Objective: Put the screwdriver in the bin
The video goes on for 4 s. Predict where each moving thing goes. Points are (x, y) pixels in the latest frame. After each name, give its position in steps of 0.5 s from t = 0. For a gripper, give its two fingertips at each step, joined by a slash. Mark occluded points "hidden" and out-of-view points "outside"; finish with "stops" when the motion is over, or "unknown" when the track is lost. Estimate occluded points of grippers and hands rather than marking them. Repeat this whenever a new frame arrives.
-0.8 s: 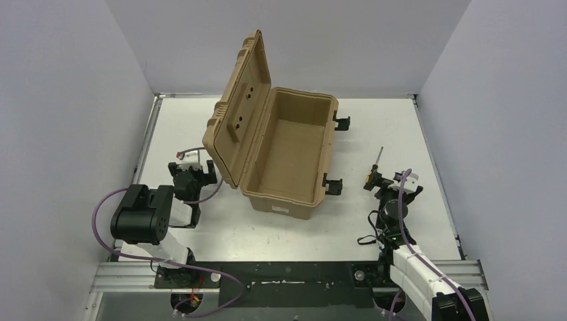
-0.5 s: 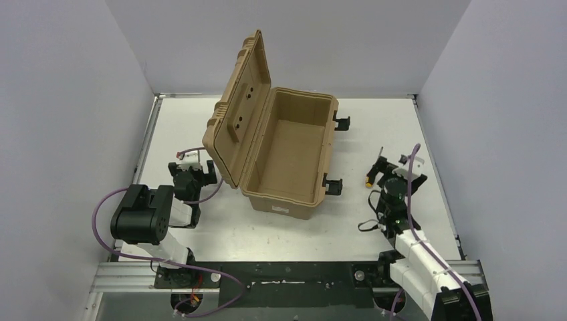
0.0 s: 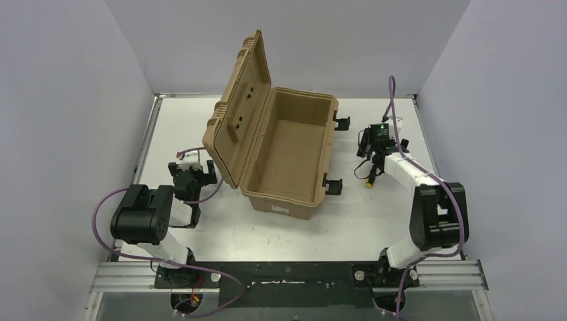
black and yellow screwdriver: (374, 168) (373, 168) (367, 126) (323, 113) (294, 140) (292, 162) (298, 162) stops
right gripper: (361, 153)/(404, 149) (366, 164)/(385, 165) (362, 130)/(371, 133) (318, 119)/(327, 121) (290, 144)/(298, 145) (285, 166)/(299, 166) (278, 153)/(311, 156) (322, 148)/(364, 151) (353, 147)/(399, 151)

